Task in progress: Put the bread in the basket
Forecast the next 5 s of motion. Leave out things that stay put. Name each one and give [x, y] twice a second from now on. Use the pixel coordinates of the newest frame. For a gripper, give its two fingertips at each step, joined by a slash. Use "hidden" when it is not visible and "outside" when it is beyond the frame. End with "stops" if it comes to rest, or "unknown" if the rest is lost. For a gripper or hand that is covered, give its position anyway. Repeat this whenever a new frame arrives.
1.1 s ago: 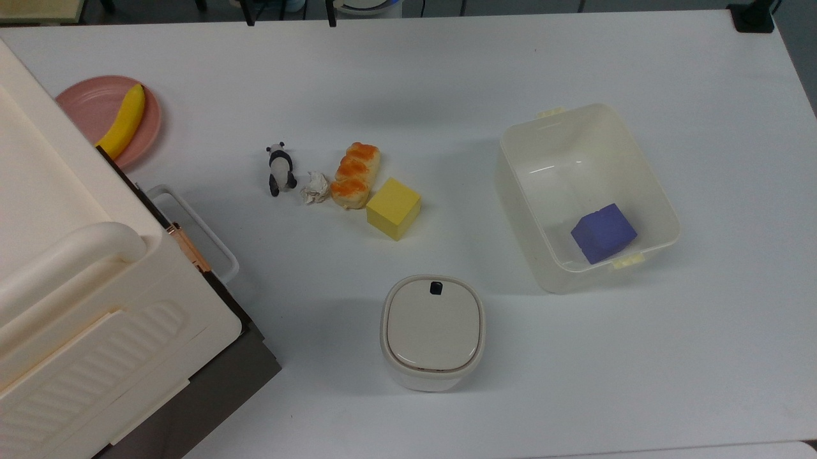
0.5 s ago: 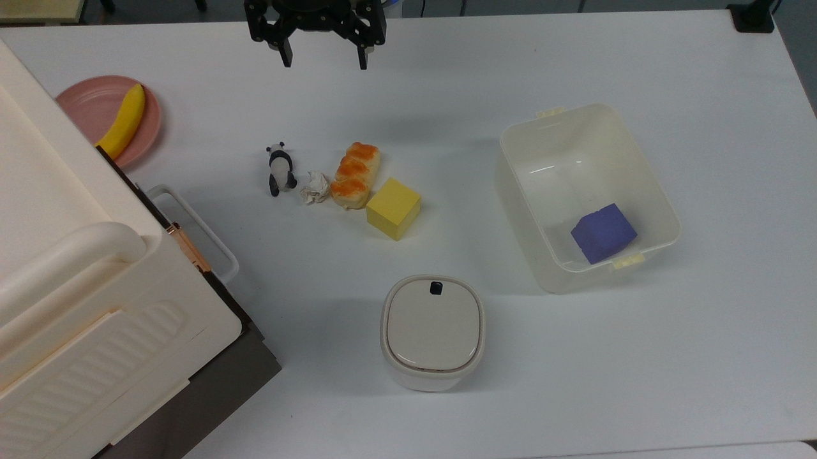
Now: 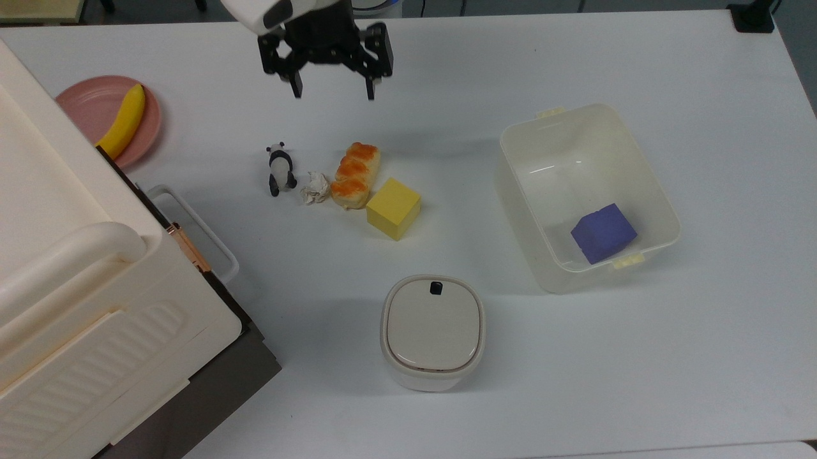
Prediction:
toy bread loaf: [355, 176] [355, 176] [355, 176] [356, 178] [355, 179] [354, 179] [354, 180] [352, 183] [358, 185] [431, 160] [573, 140]
gripper: [301, 92]/[367, 93] [315, 119]/[373, 120] [316, 137]/[370, 139] [321, 160]/[372, 162] [317, 155]/[371, 157] [328, 154]/[381, 155] [337, 166]/[389, 166] [346, 174]/[372, 174] [338, 183]/[347, 183] [422, 158]/[435, 157] [570, 130]/[582, 127]

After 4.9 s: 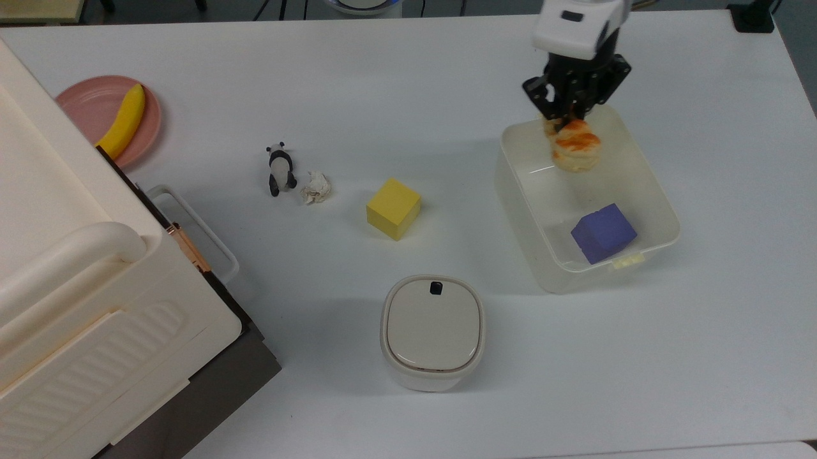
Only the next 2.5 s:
toy bread loaf: [572, 139] [572, 150] [529, 194] stops
gripper: [559, 132]/[572, 128] [557, 140]/[589, 130] [541, 136]/[602, 119] [364, 65]/[435, 73] [275, 42]/[347, 56] [287, 36]/[358, 44]

